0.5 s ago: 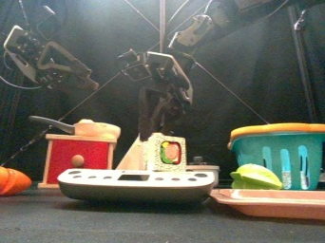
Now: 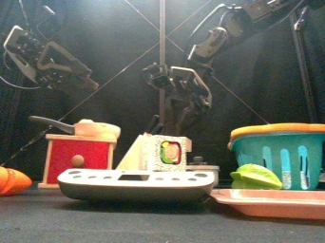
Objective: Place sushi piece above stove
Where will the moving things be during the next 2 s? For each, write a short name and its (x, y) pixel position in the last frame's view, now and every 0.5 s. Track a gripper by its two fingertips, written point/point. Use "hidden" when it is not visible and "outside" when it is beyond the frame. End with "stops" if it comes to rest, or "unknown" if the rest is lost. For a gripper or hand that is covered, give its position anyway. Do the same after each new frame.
small toy sushi piece: (180, 145) (208, 161) (216, 161) (219, 181) (220, 187)
right gripper: (169, 142)/(177, 142) (202, 163)/(206, 161) (210, 163)/(213, 161) (206, 164)/(214, 162) (198, 159)/(206, 158)

